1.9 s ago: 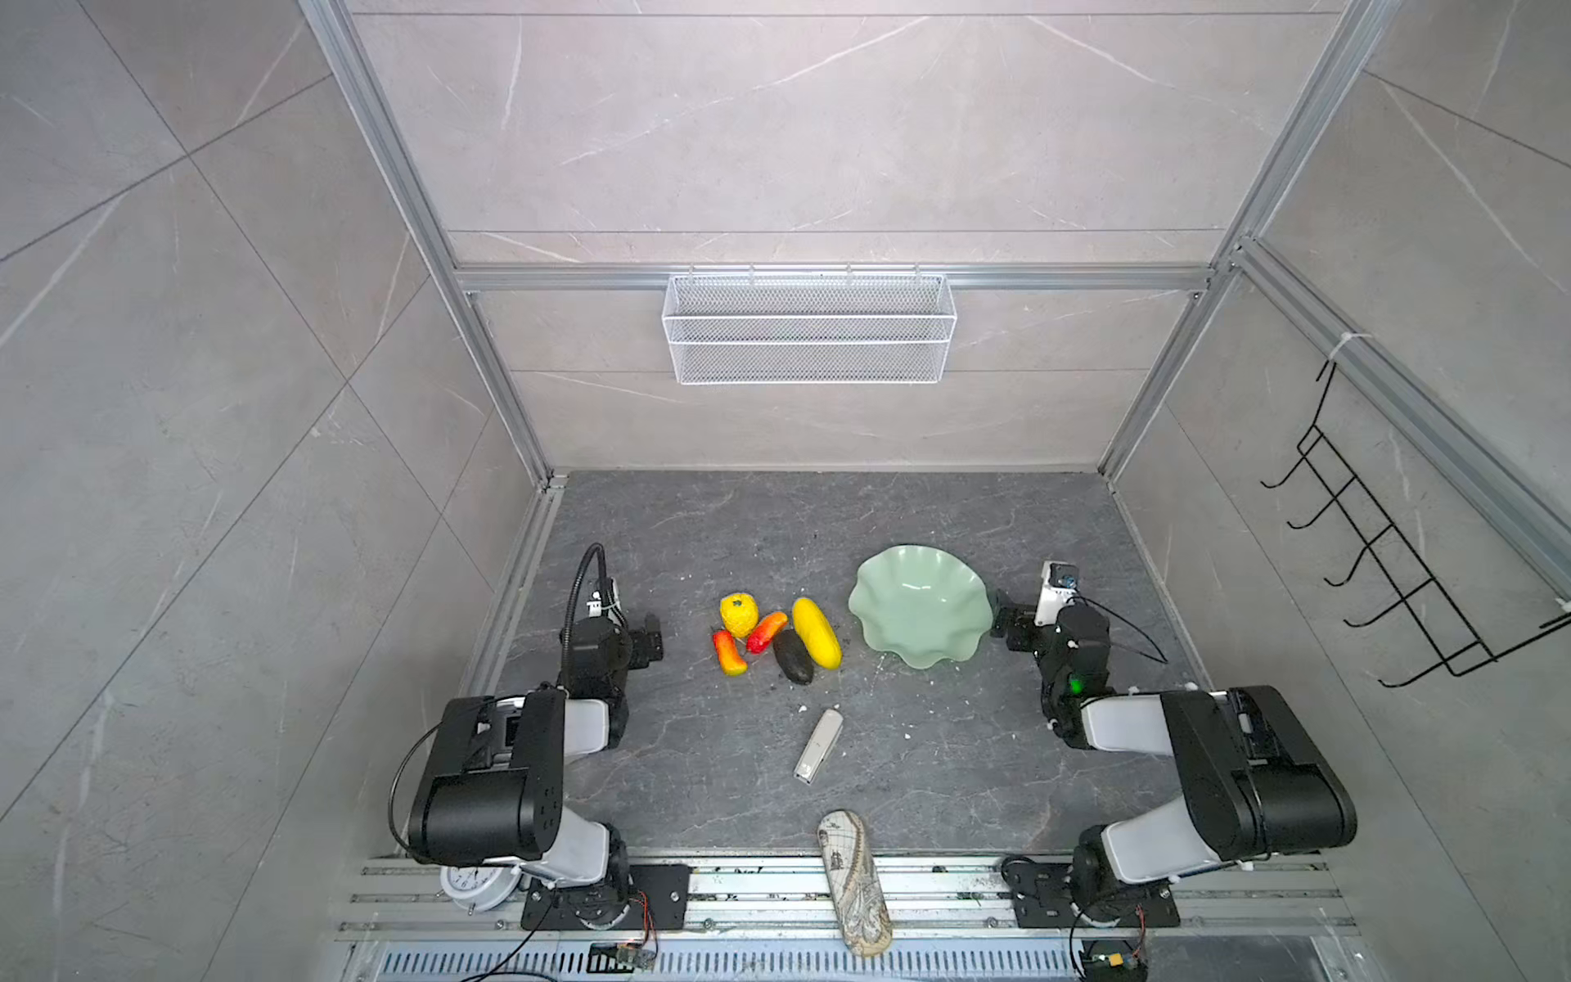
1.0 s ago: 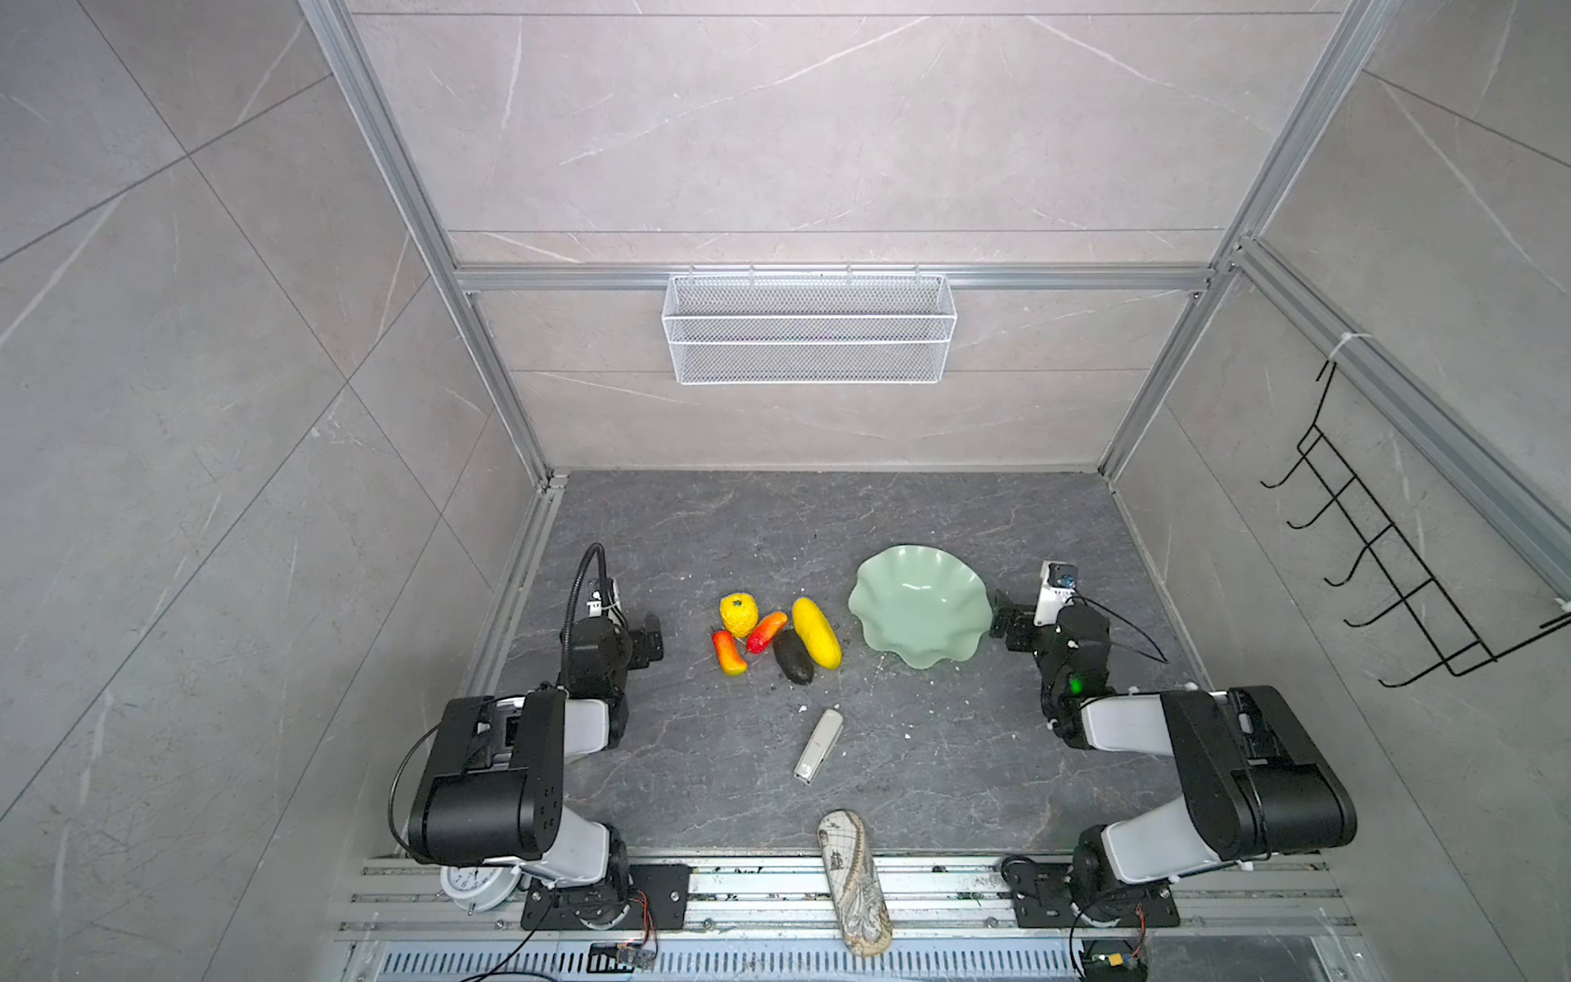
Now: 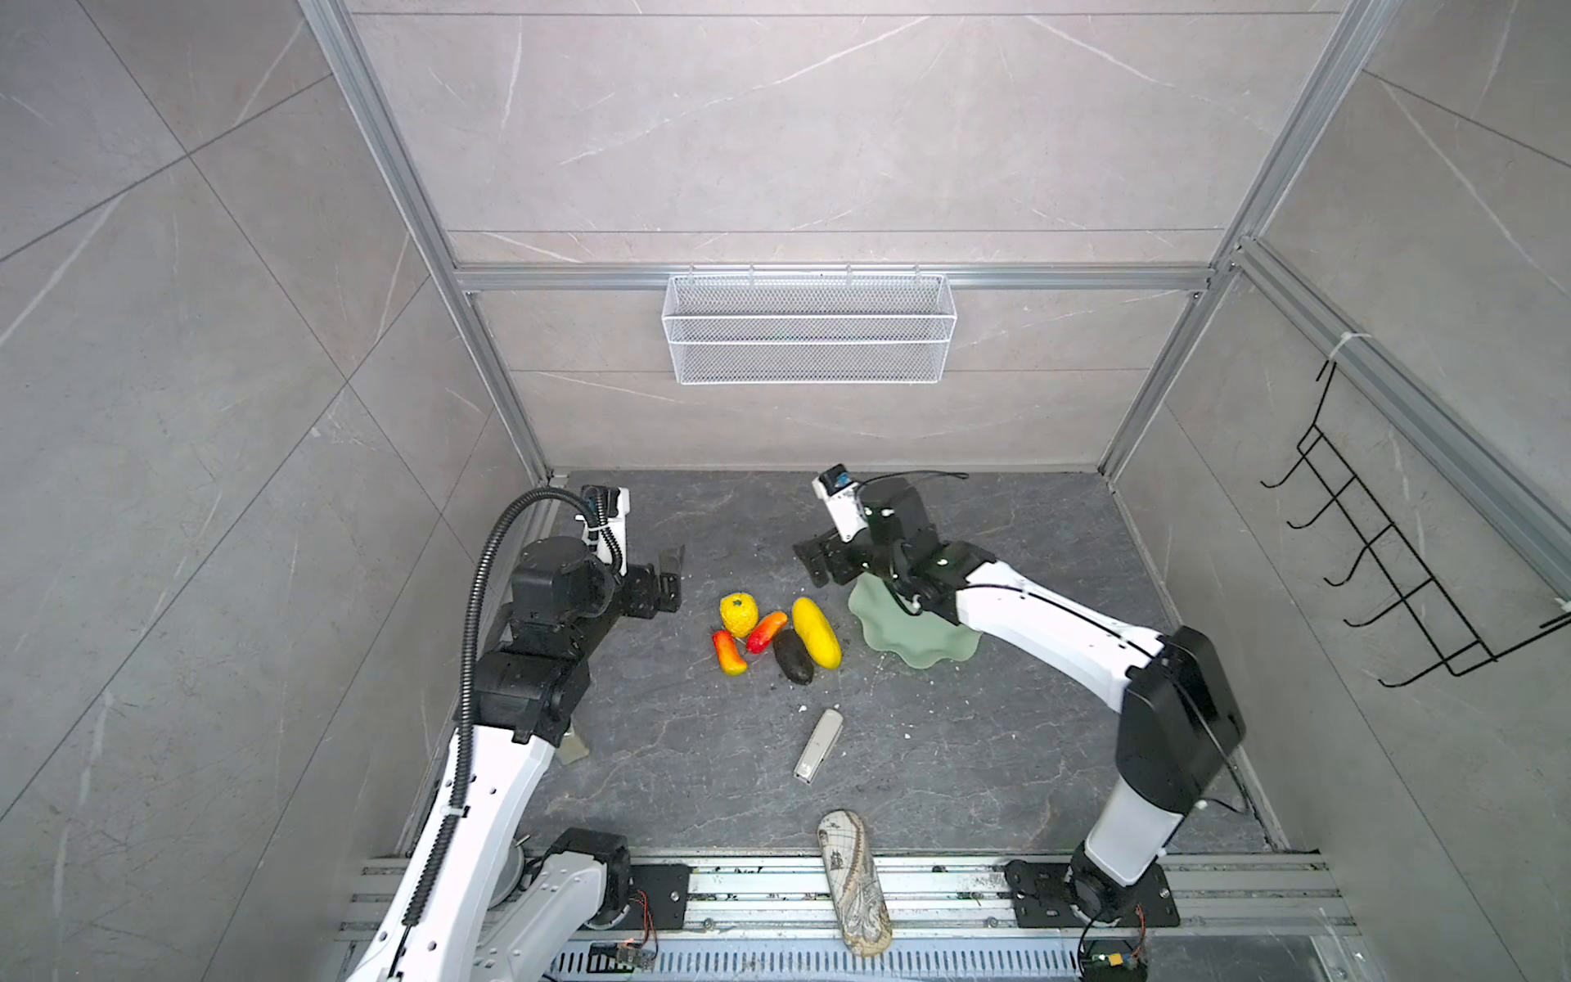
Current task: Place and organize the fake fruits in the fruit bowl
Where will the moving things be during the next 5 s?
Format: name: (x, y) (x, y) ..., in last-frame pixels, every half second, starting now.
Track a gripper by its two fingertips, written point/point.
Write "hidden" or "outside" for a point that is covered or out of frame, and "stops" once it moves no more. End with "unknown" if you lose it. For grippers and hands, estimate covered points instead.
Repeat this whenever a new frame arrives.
yellow apple: (739, 614) (739, 614) (740, 612) (743, 607) (863, 547) (908, 582) (913, 593) stops
left gripper: (678, 606)/(678, 577) (690, 646)/(693, 617) (697, 670)/(702, 640) (697, 670)/(702, 638) stops
right gripper: (813, 584)/(795, 547) (759, 617)/(742, 583) (729, 630)/(711, 599) (734, 617)/(716, 588) (858, 557)/(845, 527) (901, 594)/(891, 564) (906, 601)/(896, 572) (908, 604)/(898, 574) (906, 606)/(896, 577) stops

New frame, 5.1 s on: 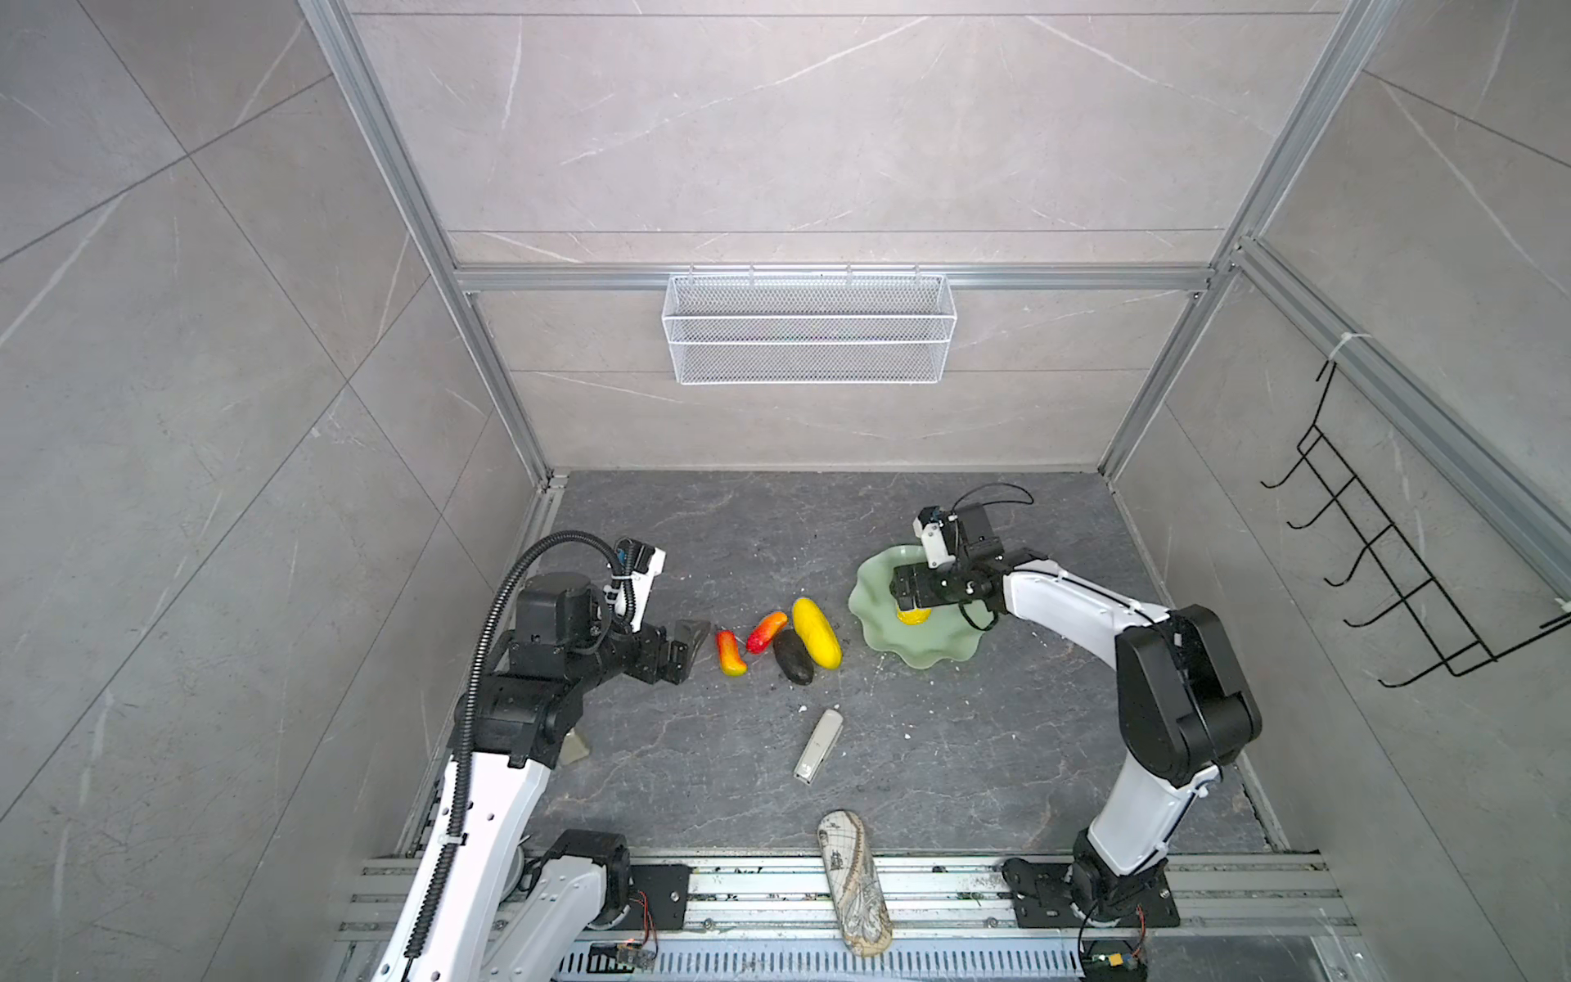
long yellow fruit: (815, 631) (815, 631) (815, 631) (817, 633) (815, 631) (819, 607) (914, 581) (949, 583) (951, 593) (946, 602) (937, 608)
right gripper: (896, 611)/(889, 572) (849, 609)/(832, 574) (800, 651)/(785, 621) (805, 648)/(785, 619) (807, 640)/(792, 615) (817, 619)/(801, 590) (905, 593)/(897, 562) (936, 591)/(932, 559) (936, 597)/(933, 564) (931, 603)/(929, 569) (928, 591)/(924, 555)

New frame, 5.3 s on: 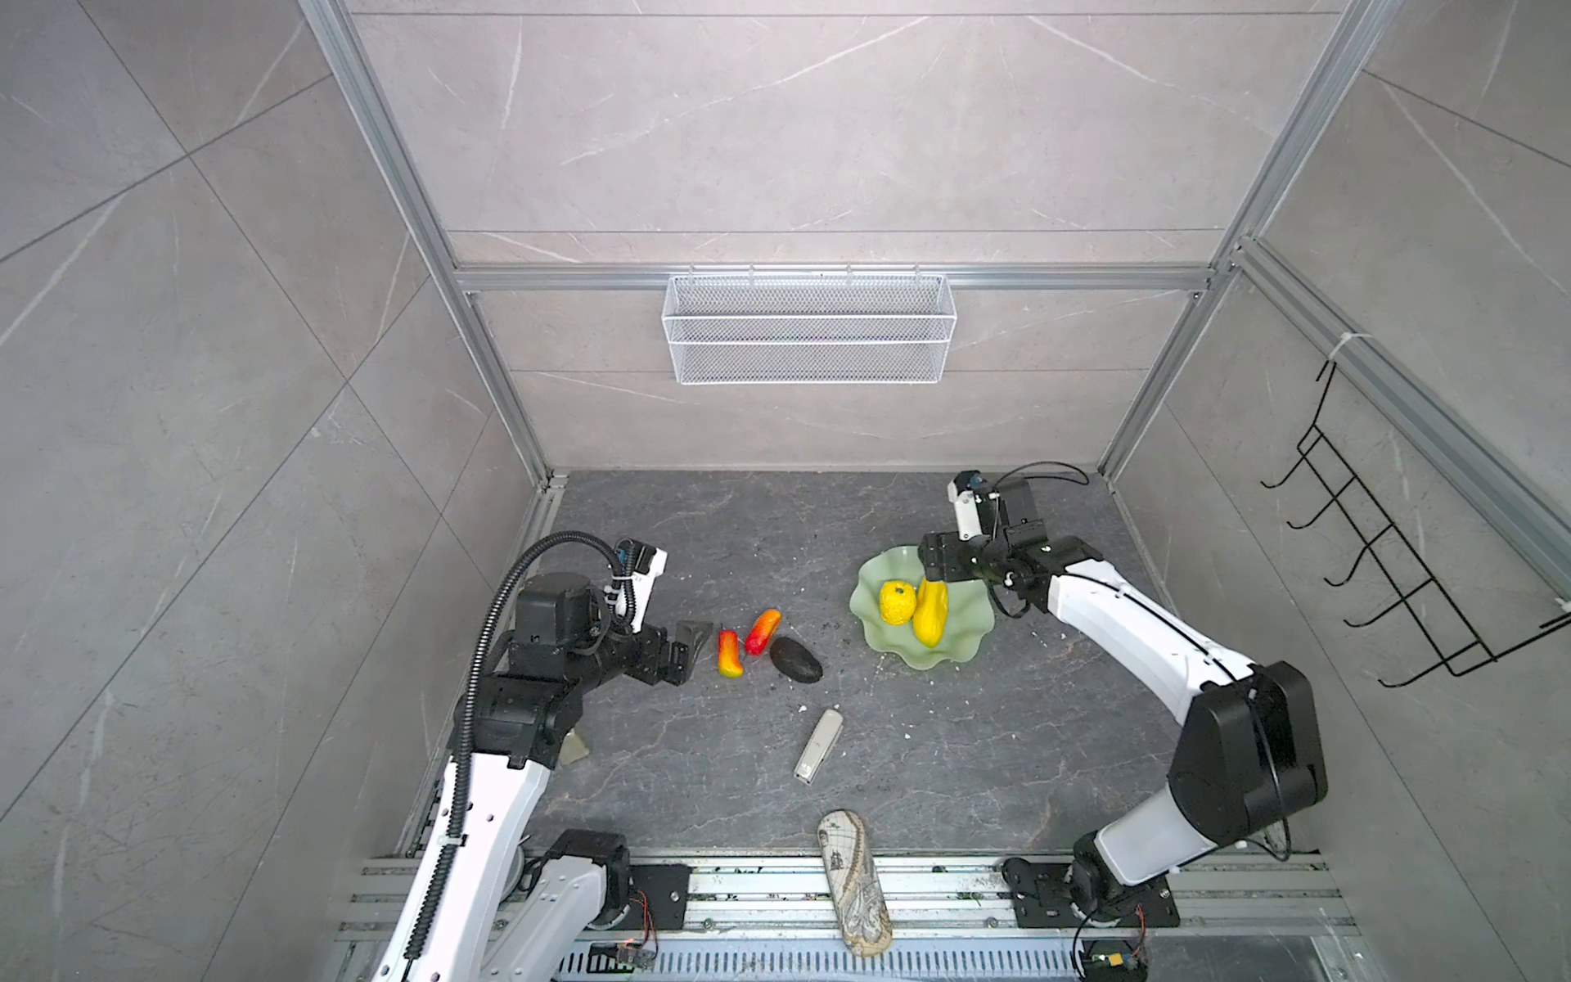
dark avocado: (795, 658) (795, 658) (795, 658) (796, 658) (816, 647) (854, 619) (885, 617) (891, 620) (893, 627) stops
right gripper: (925, 579)/(920, 543) (840, 637)/(821, 605) (806, 664)/(783, 636) (799, 669)/(775, 645) (817, 654)/(795, 631) (854, 626)/(832, 601) (885, 624)/(863, 602) (891, 627)/(869, 605) (893, 634)/(871, 612) stops

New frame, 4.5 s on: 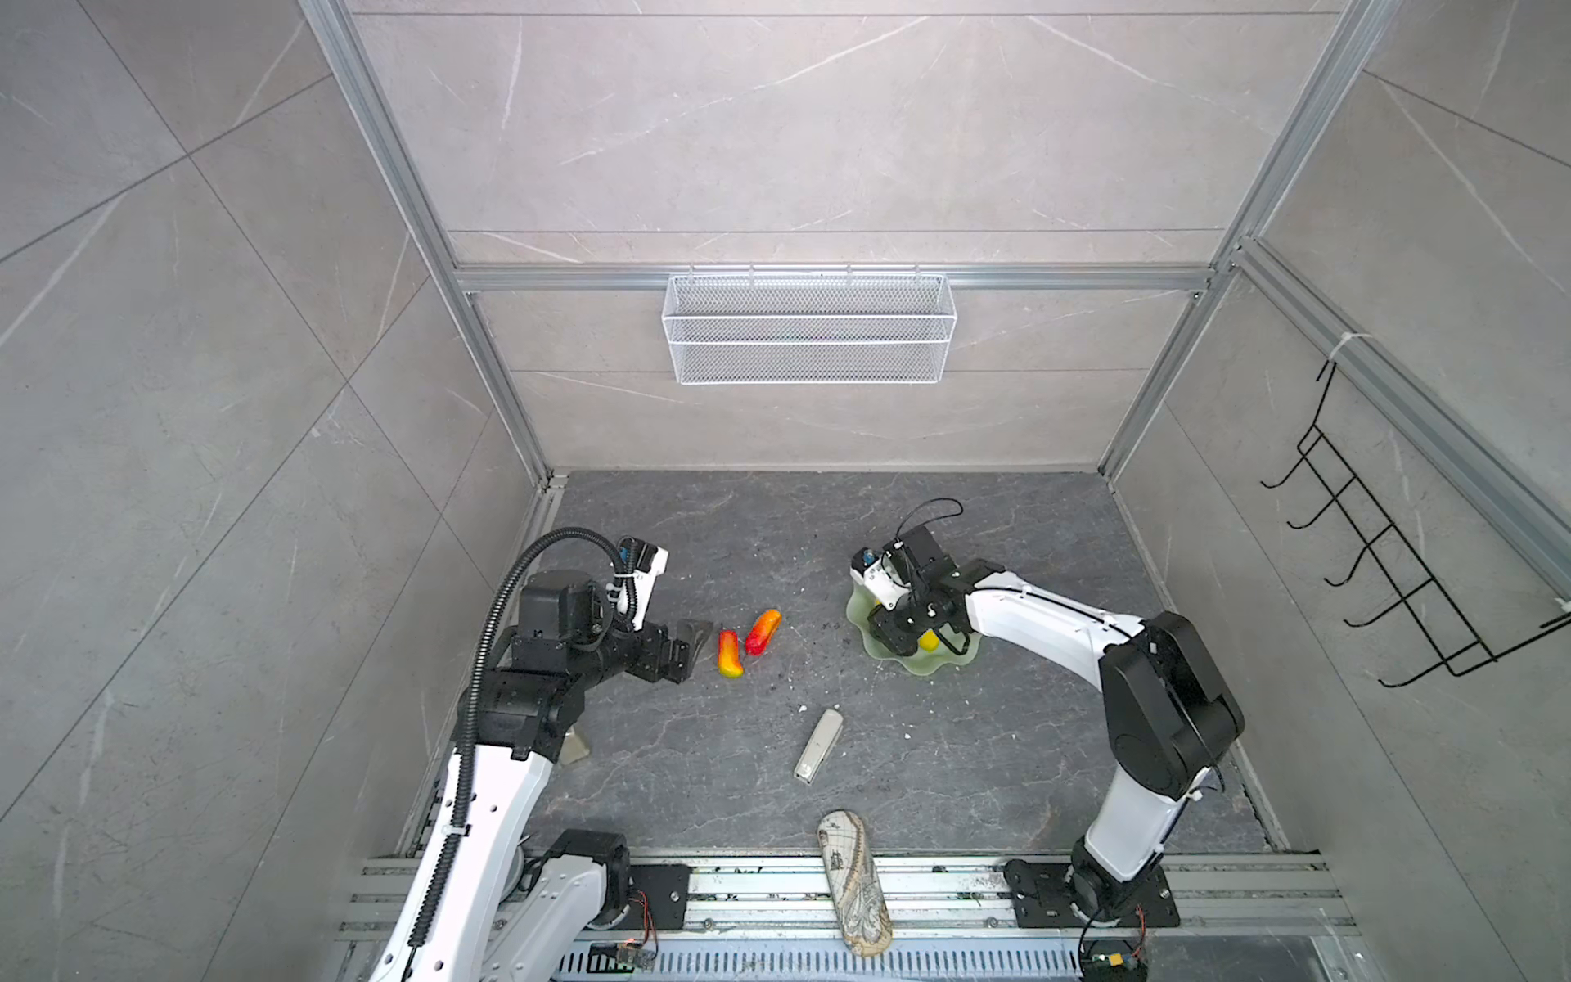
right gripper: (893, 641)/(871, 619) (895, 641)/(868, 615) (867, 643)/(838, 615) (819, 647)/(791, 617) (779, 652)/(752, 621) (770, 658)/(743, 629) (765, 657)/(739, 631) (763, 654)/(741, 631) (778, 658)/(754, 633) (885, 613)/(864, 584) (906, 599)/(886, 570)

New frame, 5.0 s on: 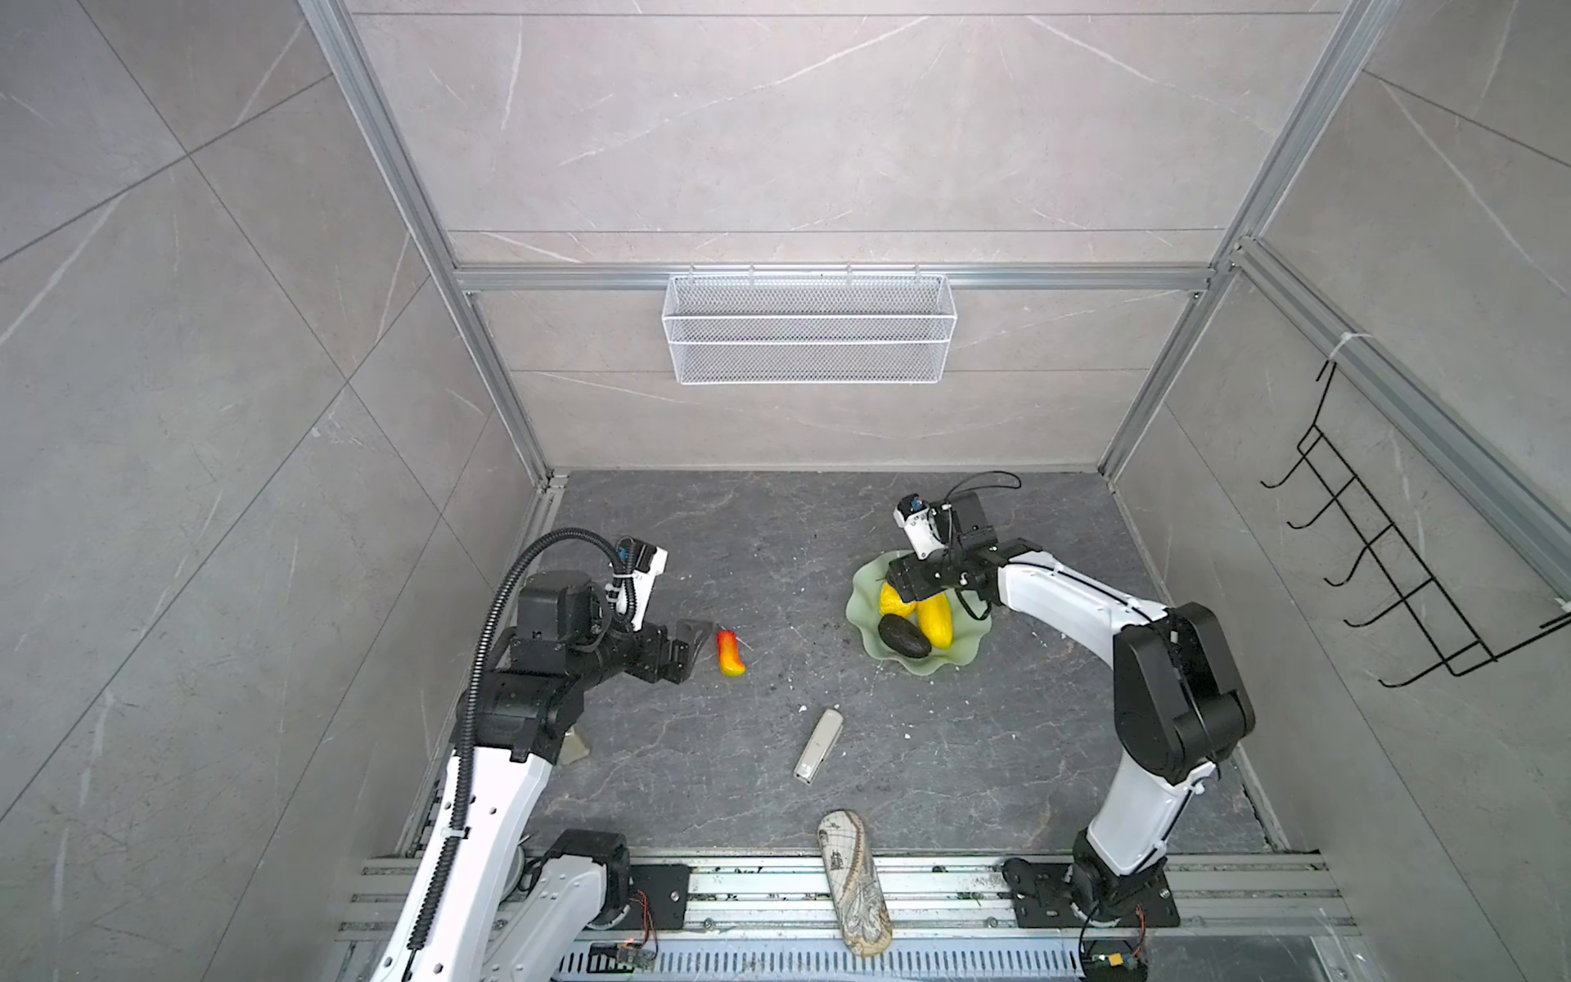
orange-yellow mango with red end: (729, 653) (729, 653) (729, 653) (729, 653) (729, 653) hidden hidden (842, 574) (861, 597) (872, 608) (874, 609)
right gripper: (906, 599)/(886, 570) (901, 594)/(882, 565) (897, 591)/(879, 559) (864, 607)/(842, 574) (763, 665)/(739, 636) (742, 671)/(722, 640) (758, 657)/(741, 626) (830, 613)/(815, 583) (862, 619)/(851, 590) (863, 622)/(855, 587) (950, 635)/(950, 595)

